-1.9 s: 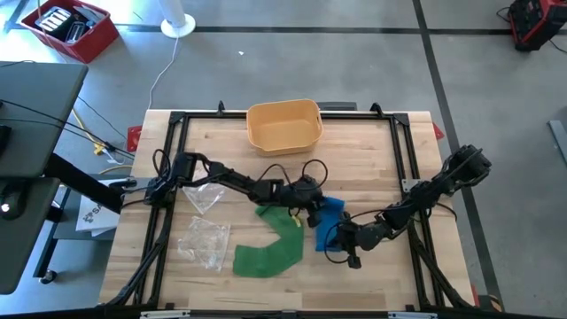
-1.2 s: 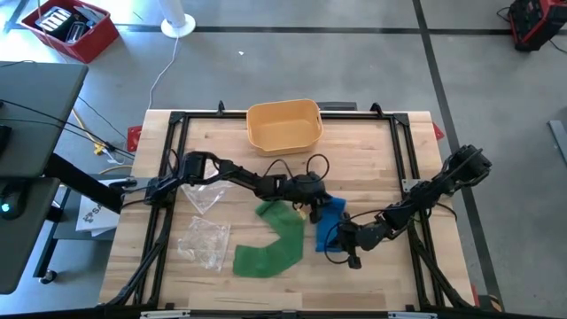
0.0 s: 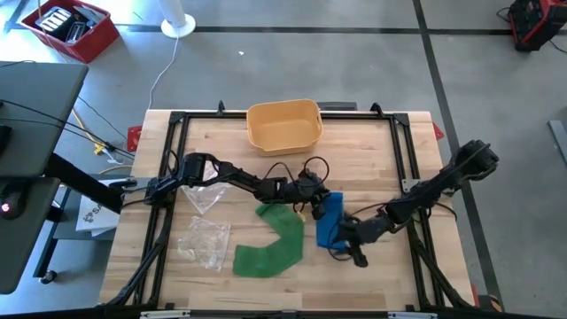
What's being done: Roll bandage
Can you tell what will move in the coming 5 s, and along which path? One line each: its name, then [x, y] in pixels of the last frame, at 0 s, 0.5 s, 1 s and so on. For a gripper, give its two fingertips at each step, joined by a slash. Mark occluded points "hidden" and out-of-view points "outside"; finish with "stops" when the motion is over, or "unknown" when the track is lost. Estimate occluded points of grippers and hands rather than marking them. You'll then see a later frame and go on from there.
blue bandage: [330, 222] [330, 221] [330, 223] [330, 225] [330, 226] [330, 226] [329, 226] [331, 228] [332, 228] [332, 231] [332, 240]
robot's left gripper: [327, 193]/[328, 195] [327, 192]/[327, 194] [326, 191]/[327, 193] [324, 188]/[325, 190] [330, 192]/[330, 194] [320, 219]/[320, 221] [315, 251]/[315, 253] [318, 265]/[318, 268] [319, 269]/[319, 272] [311, 255]/[311, 258] [307, 256]/[308, 259]
robot's right gripper: [333, 255]/[331, 247] [331, 249]/[330, 242] [331, 257]/[330, 256] [329, 261]/[328, 258] [334, 252]/[332, 244] [328, 200]/[330, 196] [323, 196]/[323, 196] [323, 213]/[323, 213] [325, 218]/[325, 218] [325, 202]/[325, 202] [325, 212]/[325, 212]

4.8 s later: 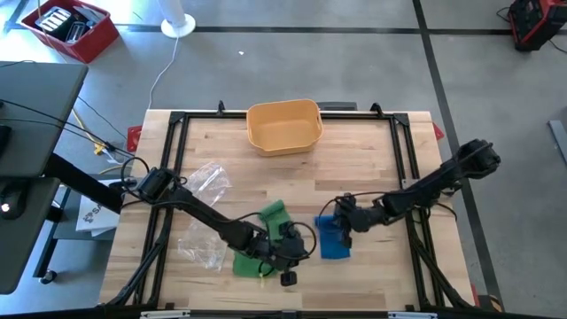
blue bandage: [332, 237] [332, 245] [332, 246] [333, 248] [334, 254] [335, 264] [335, 264] [336, 264] [337, 264] [337, 263] hidden
robot's left gripper: [308, 254]/[309, 257] [305, 258]/[306, 261] [305, 259]/[305, 262] [304, 260]/[305, 263] [303, 262]/[303, 265] [303, 262]/[303, 265] [269, 239]/[269, 242] [237, 244]/[240, 247] [228, 251]/[232, 255] [249, 255]/[249, 255] [237, 256]/[238, 258]
robot's right gripper: [325, 222]/[325, 222] [330, 244]/[330, 244] [331, 244]/[331, 244] [330, 232]/[330, 232] [332, 251]/[332, 251] [330, 260]/[330, 260] [322, 254]/[322, 253] [299, 246]/[300, 237] [293, 253]/[293, 243] [294, 278]/[293, 266] [292, 266]/[293, 256]

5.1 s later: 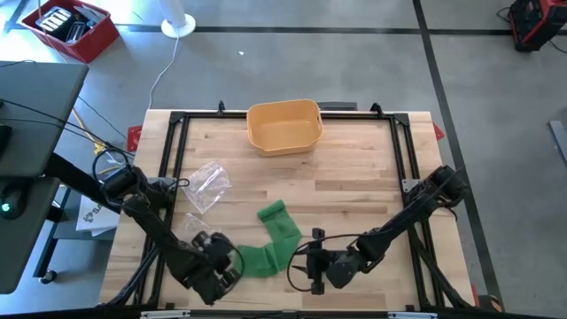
clear plastic bag: [197, 239] [190, 237] [198, 241] [194, 241] [199, 239] [247, 237] [281, 234] [303, 237] [306, 242] [310, 244] [312, 247]
robot's left gripper: [227, 251]/[230, 255] [208, 242]/[213, 246] [213, 249]/[214, 250] [211, 243]/[218, 248] [216, 250]/[217, 251] [254, 250]/[255, 250] [293, 246]/[293, 246] [304, 243]/[304, 244] [304, 245]/[305, 256] [310, 256]/[310, 262] [310, 256]/[310, 263]
robot's right gripper: [292, 265]/[292, 254] [293, 265]/[293, 255] [294, 264]/[295, 254] [294, 265]/[295, 254] [294, 264]/[295, 254] [292, 289]/[289, 278] [313, 282]/[313, 271] [326, 283]/[327, 272] [322, 278]/[323, 268] [331, 283]/[332, 272] [328, 279]/[329, 268]

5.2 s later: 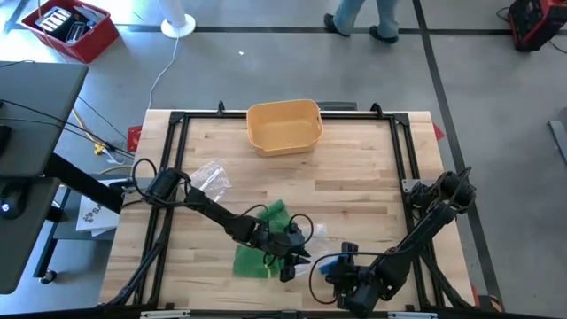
clear plastic bag: [313, 248] [313, 248] [315, 243] [319, 240] [323, 241] [324, 237] [322, 232] [322, 238] [322, 242] stops
robot's left gripper: [310, 257]/[310, 261] [309, 260]/[309, 262] [308, 266]/[308, 271] [317, 253]/[316, 260] [312, 247]/[312, 251] [307, 233]/[307, 233] [312, 249]/[312, 249] [317, 256]/[317, 256] [316, 242]/[316, 242] [316, 245]/[317, 254] [313, 244]/[315, 256]
robot's right gripper: [327, 278]/[328, 268] [320, 276]/[318, 266] [321, 261]/[321, 260] [318, 254]/[318, 254] [316, 257]/[316, 257] [312, 260]/[312, 259] [321, 266]/[319, 255] [326, 254]/[324, 249] [325, 261]/[325, 261] [323, 259]/[323, 259] [320, 260]/[320, 260]

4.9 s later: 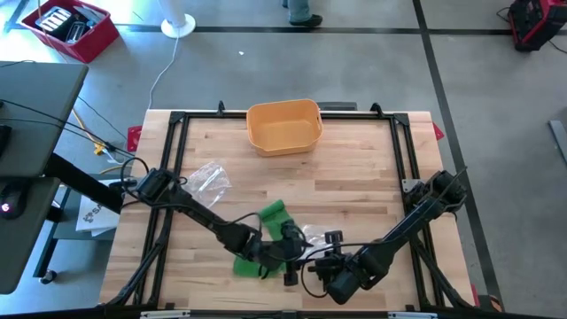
blue bandage: hidden hidden [337, 263] hidden [336, 263] [335, 260] [329, 276] [325, 258] [321, 240] [322, 222] [317, 226]
clear plastic bag: [320, 244] [322, 247] [317, 241] [312, 230] [318, 227] [320, 232] [320, 234] [311, 221] [301, 208] [299, 213] [301, 216]
robot's left gripper: [314, 245]/[315, 257] [312, 244]/[313, 252] [307, 233]/[307, 233] [303, 232]/[303, 232] [300, 228]/[300, 228] [302, 232]/[302, 232] [303, 231]/[303, 231] [304, 226]/[304, 226] [305, 230]/[305, 230] [311, 237]/[311, 237] [313, 242]/[313, 242]
robot's right gripper: [320, 260]/[320, 260] [316, 260]/[316, 260] [319, 265]/[319, 265] [314, 261]/[313, 252] [336, 286]/[334, 271] [342, 267]/[341, 254] [333, 280]/[333, 278] [327, 247]/[327, 246] [325, 246]/[326, 245] [324, 230]/[325, 229] [319, 236]/[328, 227]

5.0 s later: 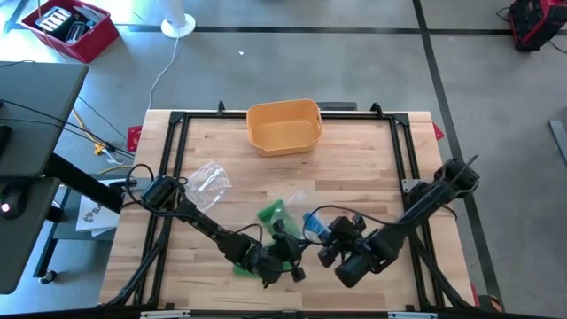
blue bandage: [317, 226] [324, 230] [327, 237] [324, 238] [320, 233] [319, 233] [317, 233] [319, 242] [323, 244] [326, 245] [328, 246]
clear plastic bag: [301, 216] [322, 226] [331, 236] [322, 238] [317, 234] [317, 233] [316, 231] [318, 238] [320, 240] [321, 242] [322, 244]
robot's left gripper: [313, 242]/[313, 242] [316, 241]/[316, 241] [320, 231]/[320, 231] [313, 233]/[313, 233] [311, 236]/[311, 236] [310, 237]/[310, 237] [307, 228]/[308, 234] [288, 238]/[289, 247] [286, 231]/[287, 238] [306, 240]/[307, 249] [307, 240]/[307, 249]
robot's right gripper: [319, 236]/[328, 227] [323, 244]/[330, 233] [321, 254]/[326, 239] [324, 252]/[328, 238] [317, 264]/[316, 249] [313, 252]/[313, 237] [319, 239]/[319, 238] [322, 240]/[322, 240] [324, 247]/[324, 247] [329, 252]/[329, 252] [329, 254]/[329, 254]

